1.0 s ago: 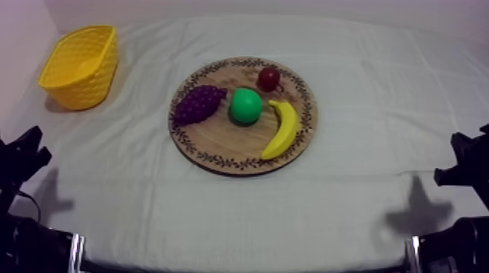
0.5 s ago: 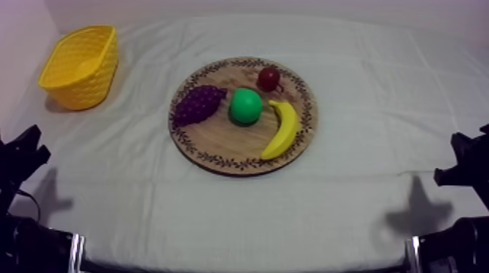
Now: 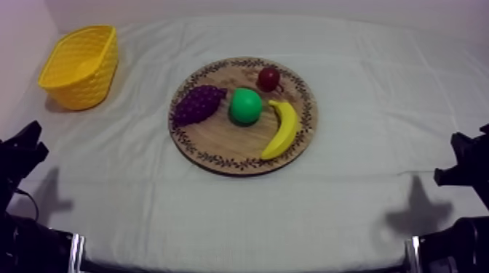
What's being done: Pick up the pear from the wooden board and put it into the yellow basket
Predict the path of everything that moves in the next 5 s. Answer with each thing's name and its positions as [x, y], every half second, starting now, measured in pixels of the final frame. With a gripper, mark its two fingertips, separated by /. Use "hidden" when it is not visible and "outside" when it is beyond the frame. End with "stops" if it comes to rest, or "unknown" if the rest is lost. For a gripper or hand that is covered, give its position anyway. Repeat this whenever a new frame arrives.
green pear: [246, 106] [246, 106] [246, 106] [246, 106] [246, 106] [246, 106] [246, 106] [246, 106] [247, 107] [222, 89] [153, 44]
robot's left gripper: [39, 128]/[39, 128] [10, 85]/[10, 85] outside outside [210, 35]/[212, 35] [219, 62]/[254, 68] [214, 85]/[267, 93] [222, 96]/[270, 105] [225, 105]/[267, 114] [230, 103]/[262, 110] [158, 31]/[196, 30]

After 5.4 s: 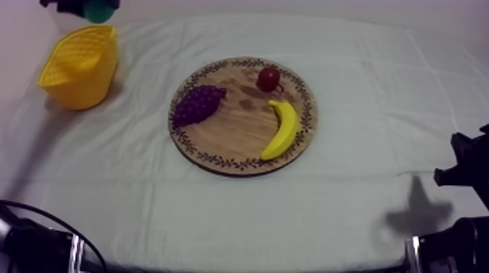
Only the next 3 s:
green pear: [99, 8] [100, 27] [102, 46] [103, 58] stops
robot's left gripper: [88, 14]/[121, 8] [58, 48]/[86, 42] [45, 46]/[80, 37] [14, 26]/[35, 15] outside outside [33, 118]/[33, 118]

